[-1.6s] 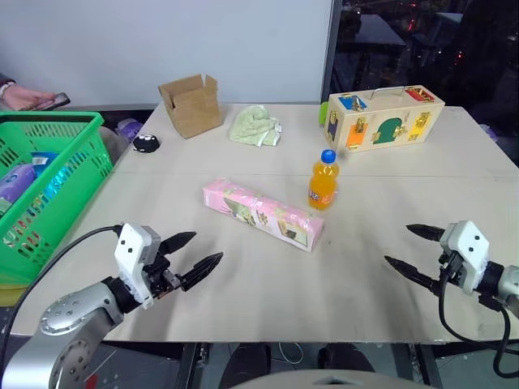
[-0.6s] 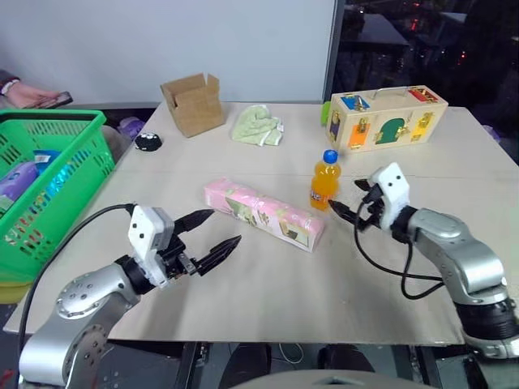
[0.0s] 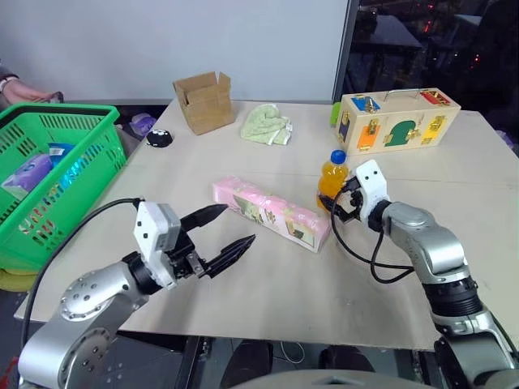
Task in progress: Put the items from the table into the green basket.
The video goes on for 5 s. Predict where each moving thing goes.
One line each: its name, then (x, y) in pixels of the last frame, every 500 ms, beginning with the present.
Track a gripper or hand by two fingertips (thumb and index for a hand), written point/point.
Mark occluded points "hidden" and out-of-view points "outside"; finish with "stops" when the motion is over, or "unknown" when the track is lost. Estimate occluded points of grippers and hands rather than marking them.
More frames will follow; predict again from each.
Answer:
orange soda bottle: (332, 182) (334, 183) (335, 183) (326, 180) (286, 168) (270, 170) (202, 144) (100, 140) (32, 132) (18, 133) (67, 206)
long pink package: (272, 214) (274, 214) (276, 213) (278, 213) (279, 212) (277, 212) (273, 213) (288, 213) (304, 213) (308, 214) (289, 212)
dark smartphone: (50, 99) (49, 98) (47, 97) (57, 98) (64, 97) (60, 97) (60, 99) (100, 89) (136, 79) (143, 74) (99, 83)
left gripper: (228, 205)/(256, 235) (226, 202)/(254, 231) (223, 198)/(251, 226) (235, 181)/(265, 206) (264, 159)/(290, 183) (258, 155)/(283, 177) (180, 127)/(212, 142) (72, 129)/(108, 133) (14, 113)/(36, 114) (11, 86)/(21, 91) (90, 103)/(122, 125)
right gripper: (339, 180)/(317, 195) (338, 179)/(317, 195) (337, 178)/(317, 194) (326, 174)/(308, 191) (279, 163)/(266, 191) (278, 165)/(264, 195) (281, 148)/(260, 182) (248, 143)/(229, 185) (222, 128)/(199, 171) (220, 106)/(190, 146) (265, 121)/(238, 157)
human hand: (54, 94)/(50, 101) (51, 95)/(47, 101) (49, 95)/(44, 101) (65, 95)/(55, 100) (68, 95)/(60, 100) (61, 95)/(55, 100) (61, 97)/(55, 102) (102, 87)/(95, 92) (135, 77)/(128, 80) (141, 72)/(134, 76) (100, 80)/(92, 85)

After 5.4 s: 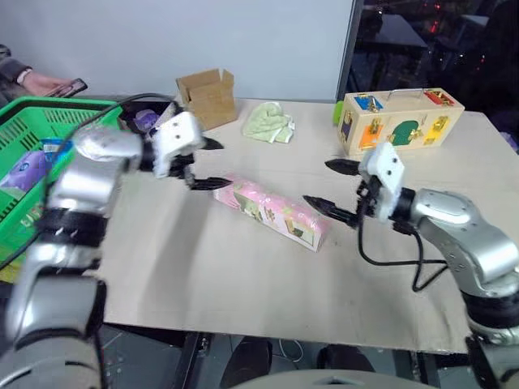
orange soda bottle: (29, 219) hidden hidden hidden hidden hidden hidden hidden hidden (84, 194) (62, 213)
long pink package: (272, 212) (232, 224) (209, 233) (208, 226) (210, 228) (211, 229) (212, 230) (147, 197) (67, 162) (5, 138) (37, 130)
dark smartphone: (66, 90) hidden hidden hidden hidden hidden hidden hidden hidden (121, 73) (89, 79)
left gripper: (224, 147)/(233, 182) (264, 188)/(255, 216) (259, 189)/(251, 216) (235, 194)/(231, 221) (233, 203)/(231, 230) (229, 211)/(232, 236) (225, 219)/(233, 242) outside outside outside (0, 71)/(11, 83)
right gripper: (324, 163)/(302, 196) (345, 189)/(319, 224) (350, 198)/(324, 231) (340, 191)/(315, 226) (335, 190)/(312, 227) (331, 192)/(310, 230) (328, 194)/(308, 233) (294, 173)/(274, 213) (260, 147)/(236, 187) (234, 126)/(208, 166) (244, 128)/(219, 168)
human hand: (71, 82)/(63, 92) outside outside outside outside outside outside outside outside (127, 67)/(120, 74) (95, 74)/(87, 80)

